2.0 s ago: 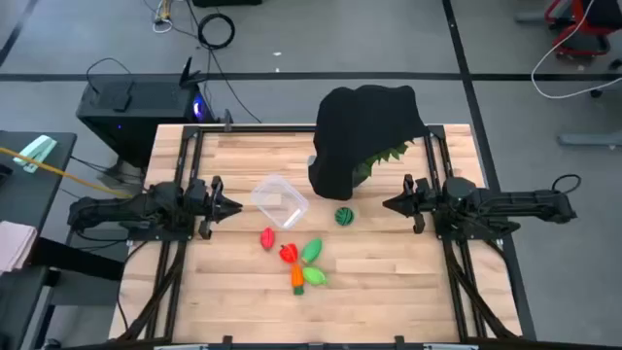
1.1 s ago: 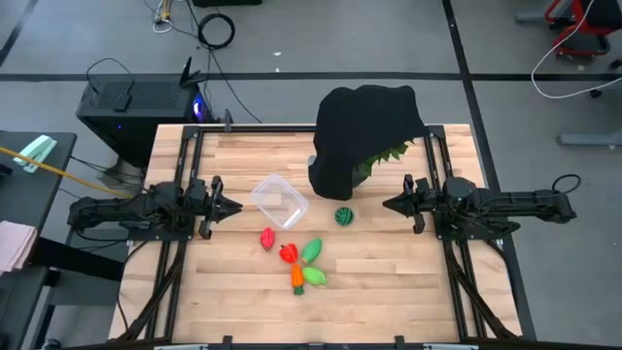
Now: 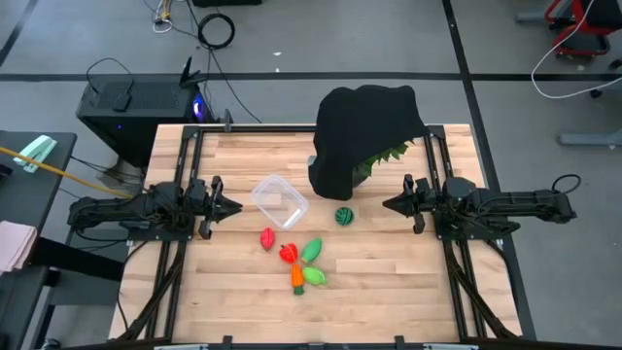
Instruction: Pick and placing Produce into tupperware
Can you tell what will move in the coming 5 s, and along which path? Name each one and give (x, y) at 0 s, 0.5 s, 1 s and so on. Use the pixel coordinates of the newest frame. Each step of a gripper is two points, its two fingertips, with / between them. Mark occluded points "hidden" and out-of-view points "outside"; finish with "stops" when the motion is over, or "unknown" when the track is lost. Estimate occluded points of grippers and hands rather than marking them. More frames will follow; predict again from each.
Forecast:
robot's left gripper: (242, 207)/(241, 210) (242, 207)/(241, 210) (242, 207)/(241, 210) (242, 207)/(241, 210) (232, 186)/(231, 190) (210, 151)/(209, 158) (249, 132)/(249, 139) (283, 136)/(284, 143) (279, 160)/(279, 168) (279, 165)/(279, 173) (279, 169)/(278, 178)
robot's right gripper: (382, 203)/(382, 203) (382, 203)/(382, 203) (382, 203)/(382, 203) (382, 203)/(382, 203) (382, 203)/(382, 203) (382, 203)/(382, 203) (382, 203)/(382, 203) (382, 201)/(382, 200) (398, 184)/(397, 183) (405, 221)/(404, 220) (415, 243)/(414, 242)

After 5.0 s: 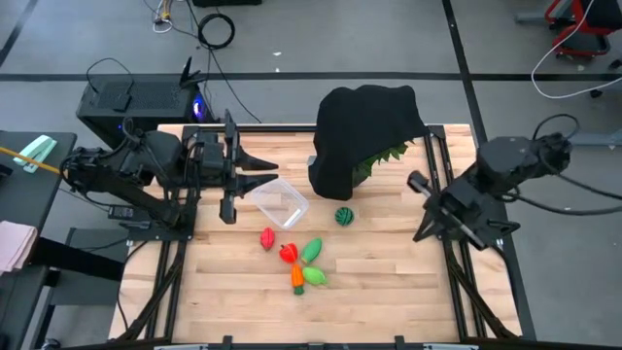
robot's left gripper: (279, 169)/(278, 178) (262, 209)/(261, 221) (252, 239)/(258, 247) (276, 253)/(281, 257) (256, 247)/(260, 249) (251, 240)/(267, 247) (255, 238)/(278, 244) (253, 242)/(277, 246) (255, 241)/(279, 244) (257, 240)/(280, 242) (258, 236)/(281, 239)
robot's right gripper: (415, 243)/(414, 242) (401, 239)/(401, 238) (387, 238)/(386, 237) (384, 234)/(384, 233) (367, 229)/(366, 228) (352, 237)/(351, 234) (355, 237)/(353, 230) stops

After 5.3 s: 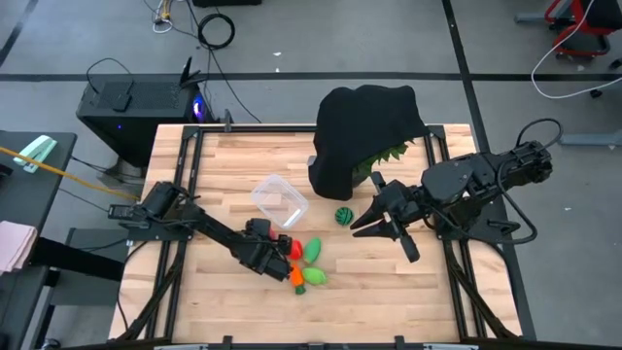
pink-red toy fruit: (268, 238) (268, 238) (268, 239) (268, 240) (266, 244) (266, 248) (271, 229) (276, 204) hidden hidden hidden
robot's left gripper: (258, 234)/(281, 237) (258, 235)/(280, 238) (260, 236)/(277, 238) (262, 236)/(276, 238) (262, 247)/(276, 249) (267, 247)/(280, 250) (273, 220)/(285, 225) (275, 196)/(288, 203) (270, 185)/(281, 194) (262, 189)/(274, 198) (264, 185)/(275, 193)

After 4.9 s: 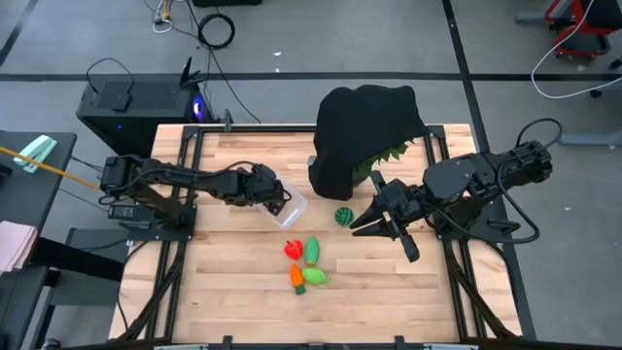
robot's left gripper: (264, 185)/(275, 193) (263, 185)/(276, 195) (272, 185)/(285, 196) (287, 214)/(298, 228) (277, 256)/(289, 265) (288, 287)/(300, 290) (296, 277)/(309, 279) (290, 277)/(303, 278) (290, 280)/(304, 281) (290, 276)/(302, 276) (288, 272)/(304, 273)
robot's right gripper: (353, 234)/(350, 228) (353, 234)/(350, 228) (353, 234)/(350, 228) (357, 232)/(354, 225) (359, 225)/(357, 218) (371, 225)/(369, 218) (406, 235)/(402, 229) (414, 236)/(410, 230) stops

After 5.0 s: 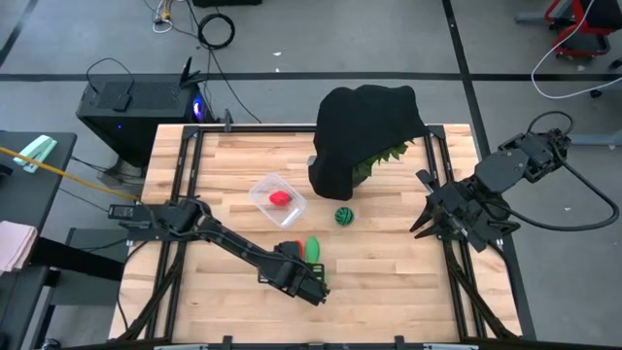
light green toy lime: (314, 276) (317, 277) (321, 278) (326, 279) stops
robot's left gripper: (288, 272)/(304, 273) (287, 276)/(303, 276) (289, 279)/(304, 278) (294, 282)/(308, 282) (295, 282)/(307, 282) (305, 282)/(317, 283) (305, 266)/(318, 268) (300, 234)/(313, 238) (302, 221)/(314, 227) (301, 227)/(314, 232) (296, 208)/(309, 212)

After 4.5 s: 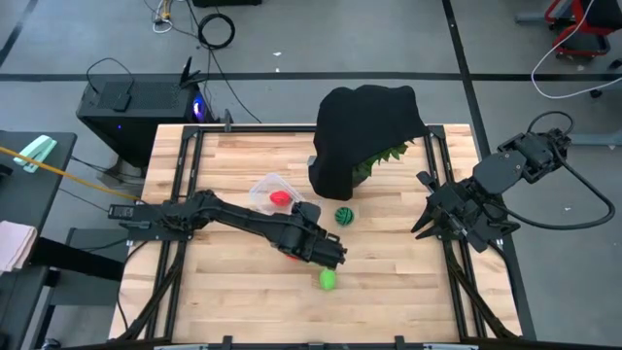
orange toy carrot: hidden hidden hidden (280, 202) hidden hidden (282, 214) (284, 215) stops
robot's left gripper: (301, 227)/(314, 232) (296, 208)/(309, 212) (273, 211)/(285, 213) (277, 198)/(288, 202) (282, 187)/(292, 192) (286, 202)/(295, 208) (283, 206)/(292, 213) (284, 211)/(292, 217) (284, 210)/(295, 218) (293, 206)/(303, 215) (294, 246)/(304, 256)

